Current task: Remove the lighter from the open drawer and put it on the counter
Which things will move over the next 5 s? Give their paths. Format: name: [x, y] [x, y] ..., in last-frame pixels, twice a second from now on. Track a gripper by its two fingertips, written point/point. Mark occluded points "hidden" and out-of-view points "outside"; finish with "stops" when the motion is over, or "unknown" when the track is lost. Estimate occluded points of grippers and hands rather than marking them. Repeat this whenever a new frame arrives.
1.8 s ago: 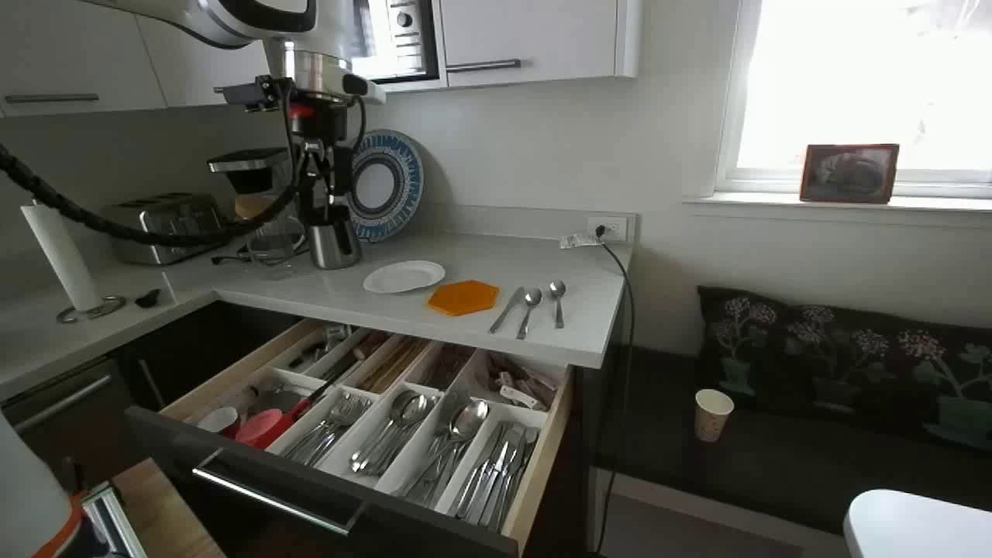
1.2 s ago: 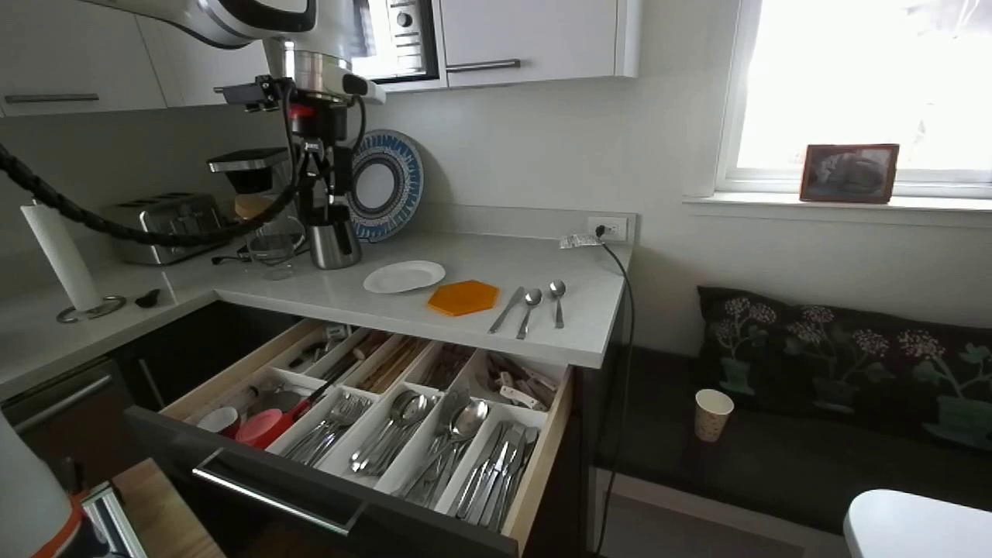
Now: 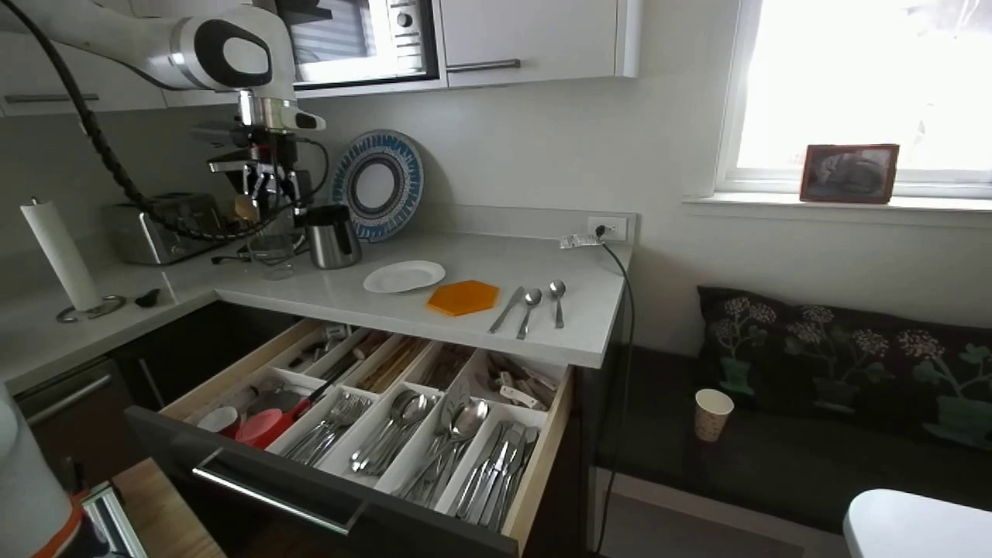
gripper: [300, 227]/[269, 221] [294, 242]/[264, 231] [292, 244]/[262, 233] [261, 291]/[233, 279] [253, 345]/[228, 329] [268, 380]/[244, 362] [270, 385]/[247, 367] [303, 386]/[282, 369] [316, 384]/[301, 373] [316, 389]/[309, 384] [319, 397]/[309, 390]

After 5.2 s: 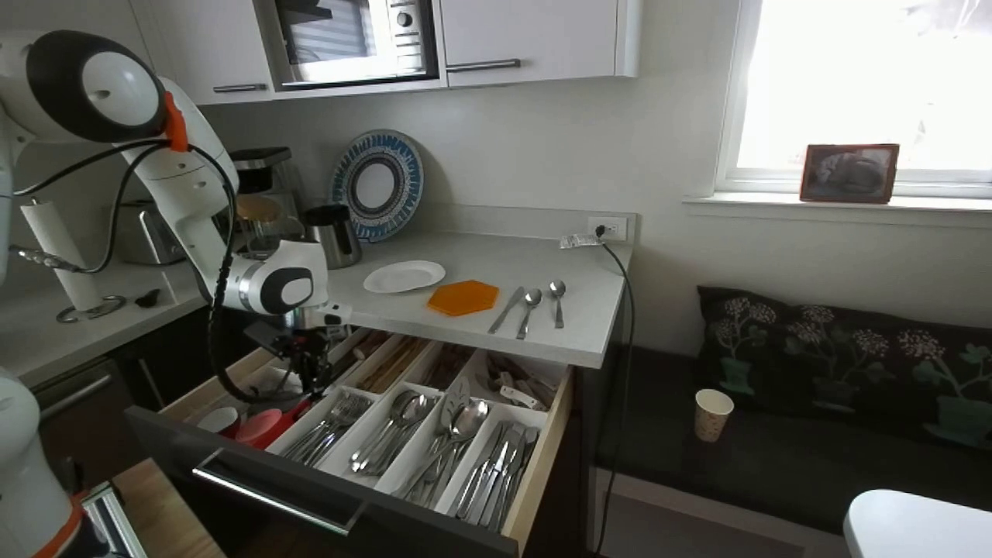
red and black long lighter: [298, 412] [298, 412] [301, 408] [305, 389] [308, 362] [312, 336] [317, 317] [321, 298] [322, 278] [314, 257] [312, 255]
gripper: [318, 398]/[309, 392] [318, 397]/[312, 393] [322, 394]/[317, 392] [325, 370]/[321, 369] [324, 348]/[320, 347] [334, 306]/[330, 305] [338, 259]/[333, 260] [339, 262]/[333, 263] [342, 249]/[337, 250] [338, 231]/[332, 231] [330, 238]/[325, 238]

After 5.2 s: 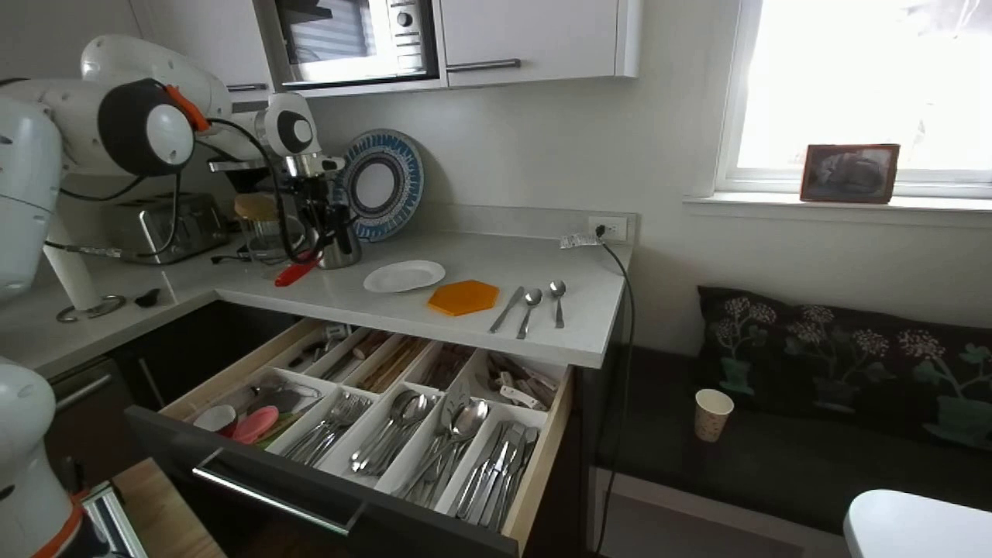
red and black long lighter: [312, 259] [314, 261] [316, 263] [321, 269] [331, 275] stops
gripper: [333, 244]/[329, 243] [337, 250]/[334, 250] [338, 251]/[335, 250] [345, 256]/[341, 255] [352, 262]/[349, 261] [352, 269]/[349, 267] [353, 271]/[346, 266] [353, 261]/[335, 254] [336, 246]/[309, 241] [336, 240]/[303, 243] [339, 237]/[305, 243]

